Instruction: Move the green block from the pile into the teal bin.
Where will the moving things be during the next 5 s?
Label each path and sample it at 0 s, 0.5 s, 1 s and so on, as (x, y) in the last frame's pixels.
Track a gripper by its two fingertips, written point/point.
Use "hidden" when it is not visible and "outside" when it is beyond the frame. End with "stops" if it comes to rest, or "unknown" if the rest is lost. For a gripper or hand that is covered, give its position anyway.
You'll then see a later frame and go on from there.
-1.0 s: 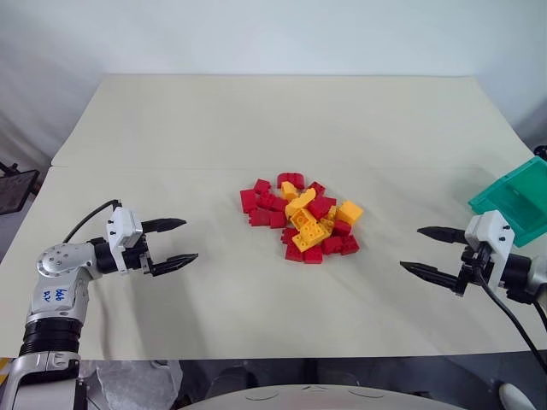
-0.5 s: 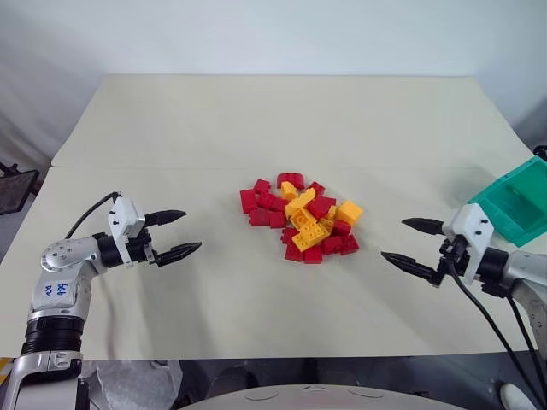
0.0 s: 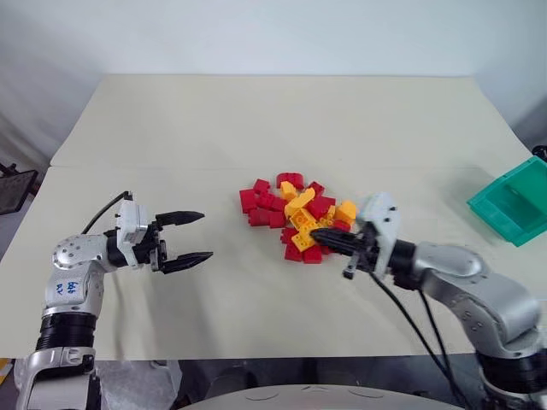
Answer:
green block: hidden hidden (317, 208) (320, 207) (313, 207) (314, 204) (319, 205) (315, 204) (318, 204) (318, 202) (329, 201)
yellow cube block: (347, 213) (346, 212) hidden (359, 201) hidden (351, 199) (359, 199) (355, 198) (357, 199) hidden hidden
long yellow block: (309, 237) hidden hidden (368, 189) hidden hidden (416, 206) (414, 203) hidden hidden hidden
curved yellow block: (300, 202) (297, 195) (303, 188) stops
red cube block: (319, 207) (320, 200) (320, 175) (324, 174) (317, 173) (305, 161) (303, 161) (299, 161) stops
small yellow block: (303, 220) (292, 213) (319, 188) (320, 188) (315, 186) (323, 174) (333, 173) (329, 173) (333, 173) hidden (329, 172)
small yellow block: (328, 214) (327, 211) hidden (337, 195) hidden (333, 190) (340, 190) (336, 190) (339, 190) hidden hidden
left gripper: (204, 215)/(214, 254) (214, 214)/(217, 255) (215, 212)/(220, 254) (217, 208)/(223, 249) (222, 208)/(228, 248) (220, 205)/(227, 246) (223, 208)/(228, 249) (219, 207)/(224, 247) (223, 206)/(229, 246) (223, 210)/(230, 252) (224, 210)/(230, 252)
right gripper: (311, 232)/(310, 235) (273, 227)/(272, 230) (322, 196)/(323, 199) (353, 199)/(353, 202) (301, 189)/(301, 191) (327, 173)/(327, 175) (409, 196)/(391, 218) (436, 193)/(411, 226) (333, 180)/(313, 209) (316, 186)/(296, 211) (323, 188)/(307, 212)

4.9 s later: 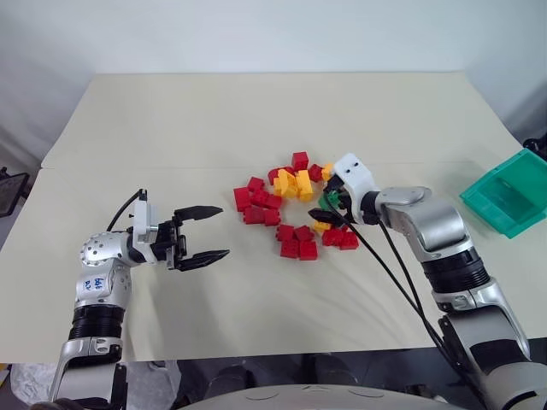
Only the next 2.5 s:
green block: (330, 201) (324, 201) (369, 191) hidden (510, 196) hidden
long yellow block: hidden (412, 201) hidden (420, 205) (424, 206) (426, 207)
left gripper: (223, 210)/(230, 252) (226, 210)/(232, 251) (258, 195)/(267, 237) (327, 179)/(338, 218) (347, 170)/(359, 209) (280, 168)/(294, 201)
right gripper: (324, 188)/(308, 212) (320, 190)/(306, 210) (374, 185)/(355, 197) outside (528, 177)/(521, 194) (466, 182)/(440, 208)

